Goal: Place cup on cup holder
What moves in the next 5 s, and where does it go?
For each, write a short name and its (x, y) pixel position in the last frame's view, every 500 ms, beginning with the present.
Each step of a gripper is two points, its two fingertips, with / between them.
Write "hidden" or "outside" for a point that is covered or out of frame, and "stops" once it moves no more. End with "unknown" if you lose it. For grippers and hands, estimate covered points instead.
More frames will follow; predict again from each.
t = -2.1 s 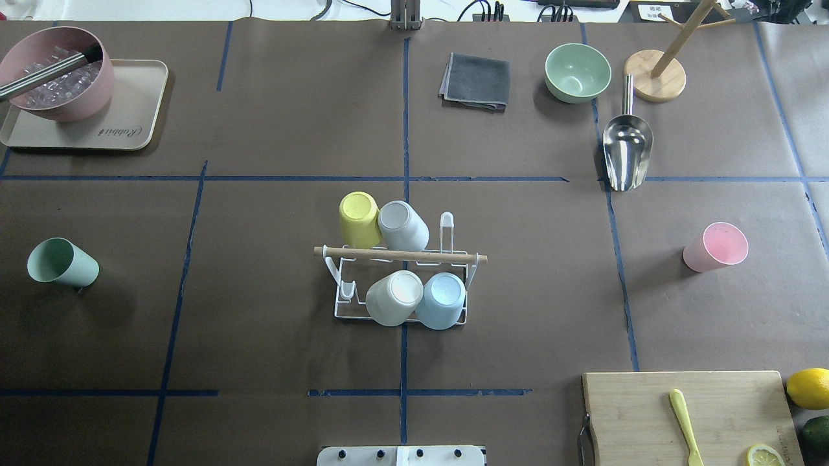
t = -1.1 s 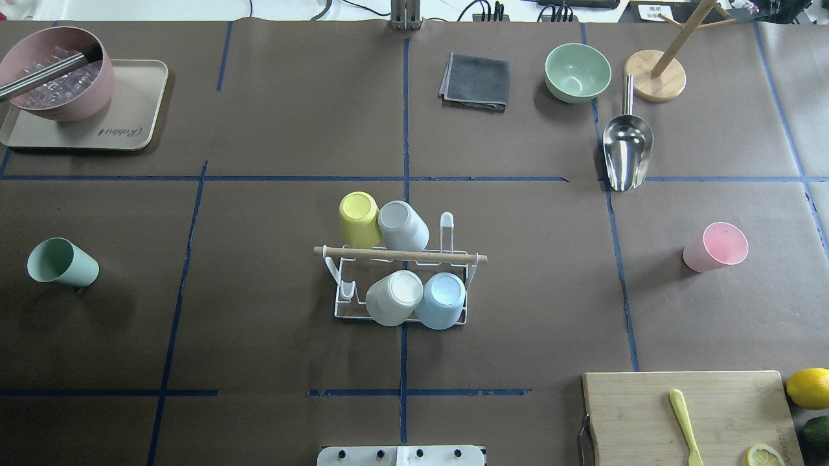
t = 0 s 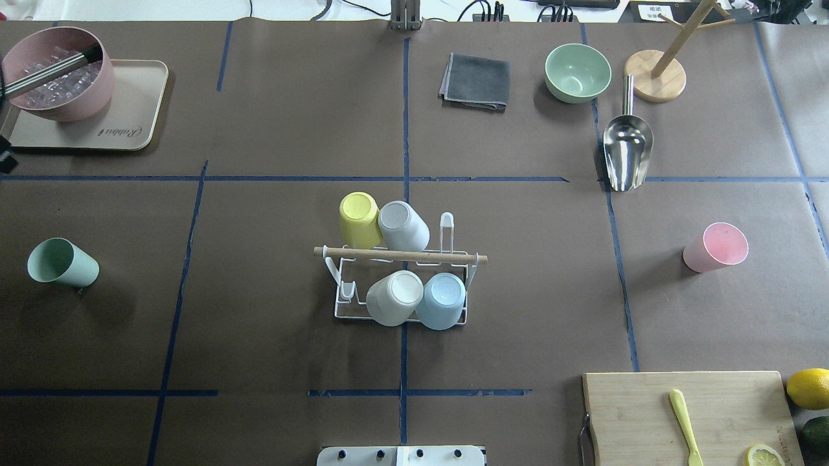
robot's left gripper: outside/(4, 166) (36, 198)/(81, 218) (61, 219)/(107, 238) (75, 212)/(120, 230) (59, 206)/(99, 229) (50, 212)/(90, 234) (51, 220)/(91, 239) (48, 233)/(91, 248) (46, 240)/(92, 252) (45, 246)/(92, 257) (36, 255)/(85, 265)
robot's right gripper: outside outside (804, 147)/outside (748, 161)/(795, 164) (715, 187)/(761, 189) (698, 203)/(742, 205) (696, 222)/(740, 223) (694, 232)/(738, 234) (691, 236)/(735, 238) (682, 242)/(727, 244) (684, 250)/(728, 252)

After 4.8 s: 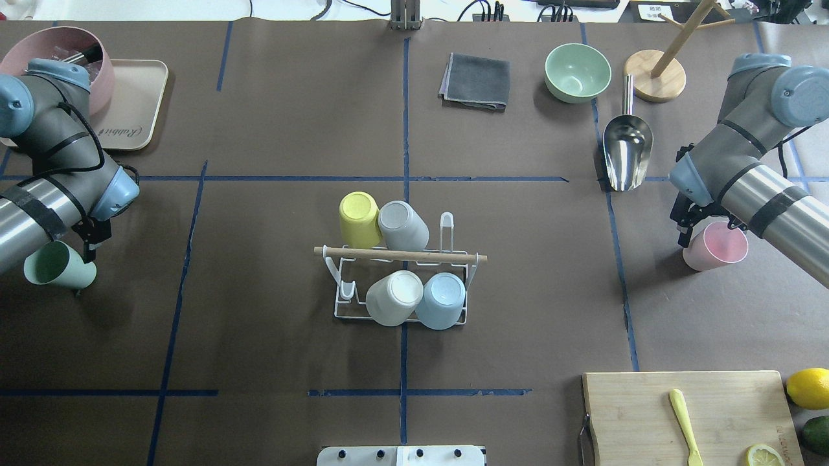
mint green cup: (60, 265) (56, 270) (59, 272) (63, 274) (71, 259) (81, 234) (118, 193) (180, 159) (234, 154) (281, 165) (327, 225)
pink cup: (716, 246) (721, 246) (726, 236) (731, 224) (734, 199) (735, 165) (730, 142) (710, 136) (691, 121) (675, 100) (659, 75)
robot's left gripper: (39, 251)/(88, 261) (32, 262)/(83, 272) (32, 266)/(83, 276) (42, 272)/(88, 280) (59, 275)/(97, 279) (70, 243)/(107, 248) (107, 190)/(138, 200) (180, 144)/(203, 161) (237, 132)/(254, 154) (285, 148)/(299, 181) (330, 205)/(342, 249)
robot's right gripper: (683, 247)/(727, 249) (684, 256)/(728, 257) (687, 262)/(720, 263) (694, 245)/(727, 244) (701, 207)/(733, 204) (697, 175)/(726, 169) (691, 147)/(714, 138) (676, 150)/(691, 135) (661, 139)/(668, 116) (645, 116)/(649, 90) (630, 90)/(638, 63)

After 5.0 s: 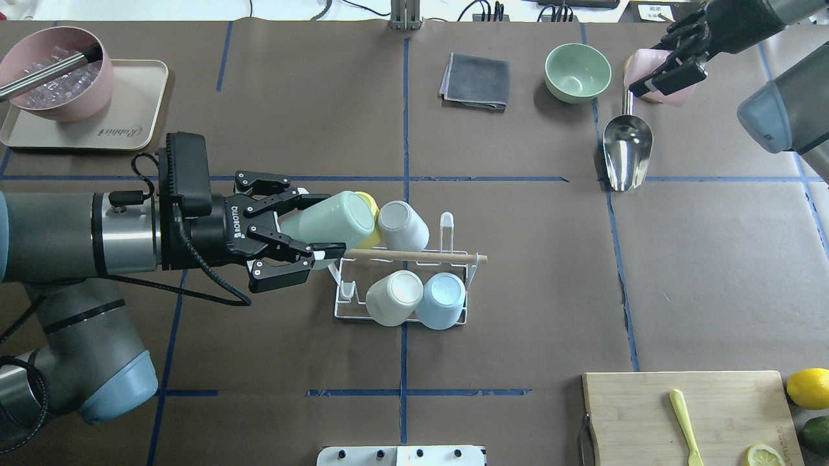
mint green cup: (329, 224) (305, 241) (317, 237) (317, 243) (329, 268) (338, 266) (339, 271) (339, 276) (343, 298) stops
pink cup: (661, 76) (636, 66) (578, 88) (517, 117) (490, 127) (465, 148) (444, 175) (427, 203) (434, 219) (441, 230) (440, 229)
robot's left gripper: (331, 204)/(343, 247) (308, 221)/(316, 265) (324, 216)/(328, 259) (324, 219)/(327, 264) (337, 247)/(340, 290) (347, 246)/(352, 287) (348, 250)/(353, 291) (345, 256)/(350, 296) (336, 250)/(342, 300) (332, 246)/(339, 301) (312, 190)/(323, 247)
robot's right gripper: (631, 92)/(639, 64) (615, 79)/(624, 50) (550, 103)/(562, 73) (482, 134)/(497, 104) (462, 143)/(477, 108) (440, 167)/(455, 126) (409, 184)/(421, 144) (403, 221)/(414, 182) (411, 237)/(421, 197) (418, 244)/(427, 201) (424, 247)/(435, 193)

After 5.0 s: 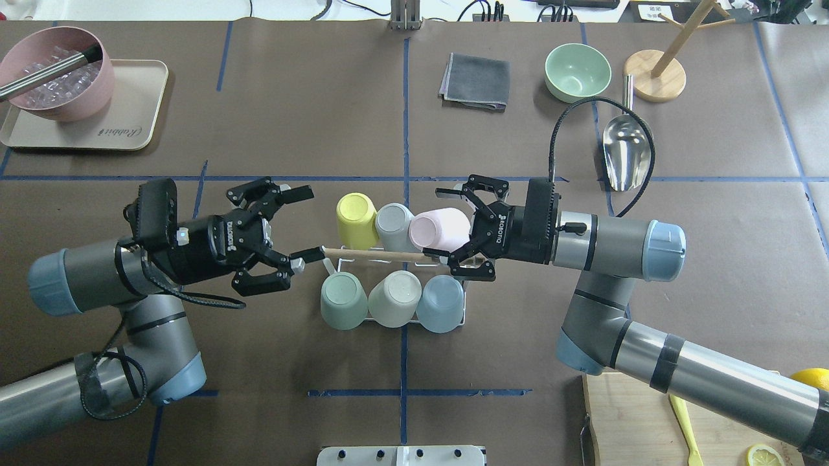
robot's left gripper: (314, 195)/(325, 252) (266, 128)/(288, 178) (205, 105)/(242, 141) (160, 124)/(202, 152) (102, 171)/(140, 199) outside/(9, 193) outside outside outside stops
robot's right gripper: (423, 248)/(435, 194) (433, 214)/(445, 162) (444, 168)/(461, 118) (462, 153)/(486, 112) (505, 145)/(536, 112) (551, 149)/(587, 121) (595, 159)/(631, 134) (670, 153)/(709, 135) (788, 165)/outside outside outside

